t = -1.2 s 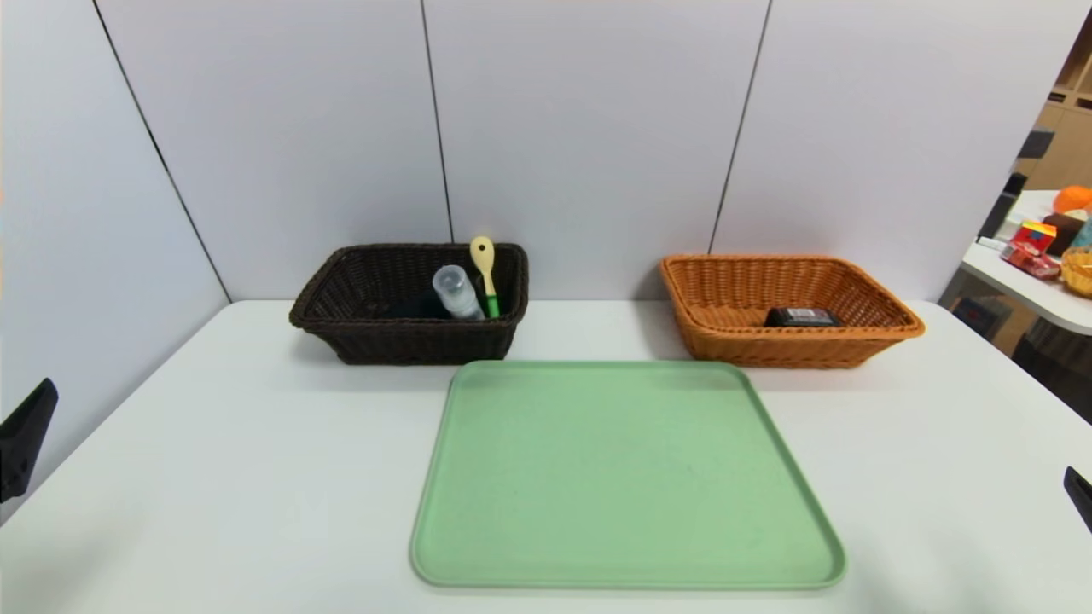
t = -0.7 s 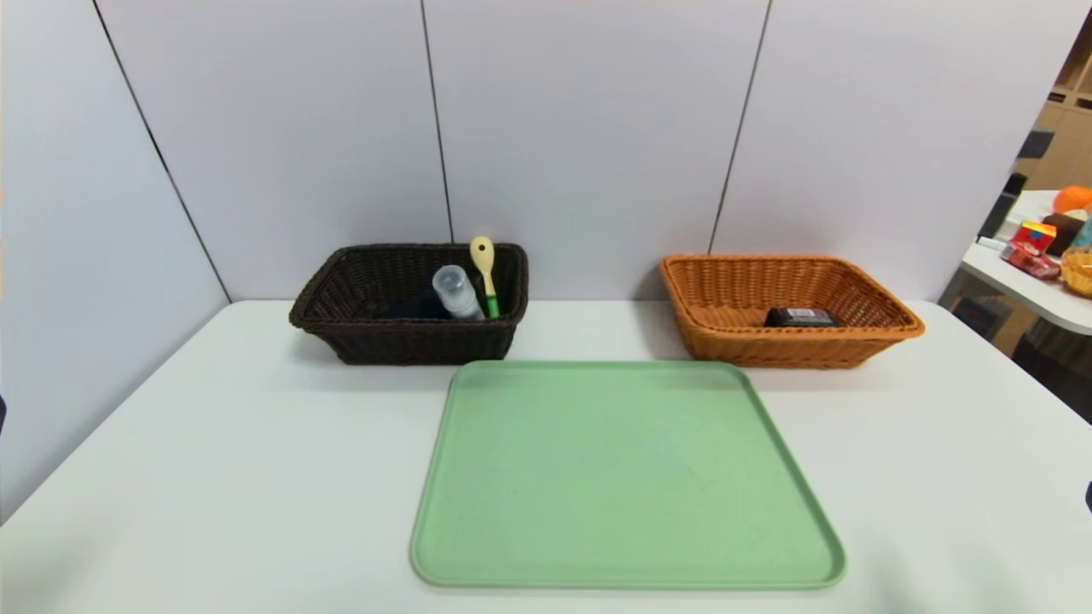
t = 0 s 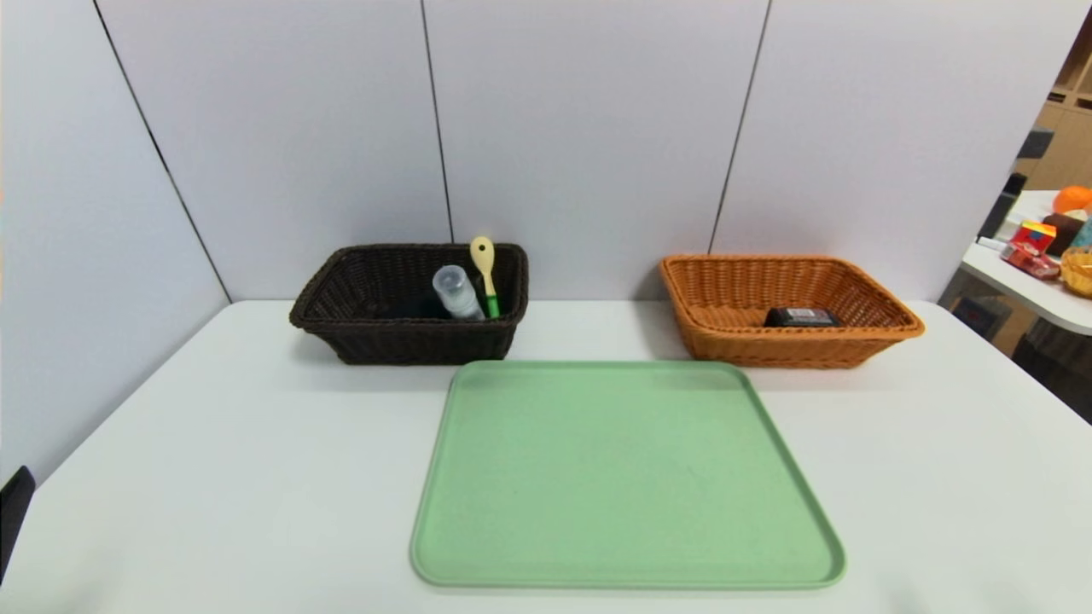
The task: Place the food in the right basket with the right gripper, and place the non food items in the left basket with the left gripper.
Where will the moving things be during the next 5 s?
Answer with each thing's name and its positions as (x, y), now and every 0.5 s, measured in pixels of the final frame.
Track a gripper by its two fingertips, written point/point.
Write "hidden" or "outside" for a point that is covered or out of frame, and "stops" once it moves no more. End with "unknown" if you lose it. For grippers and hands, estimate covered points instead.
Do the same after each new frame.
robot's left gripper: outside/(28, 476) outside/(48, 494) outside/(42, 539) outside/(55, 566) outside/(78, 589) outside outside outside outside outside outside

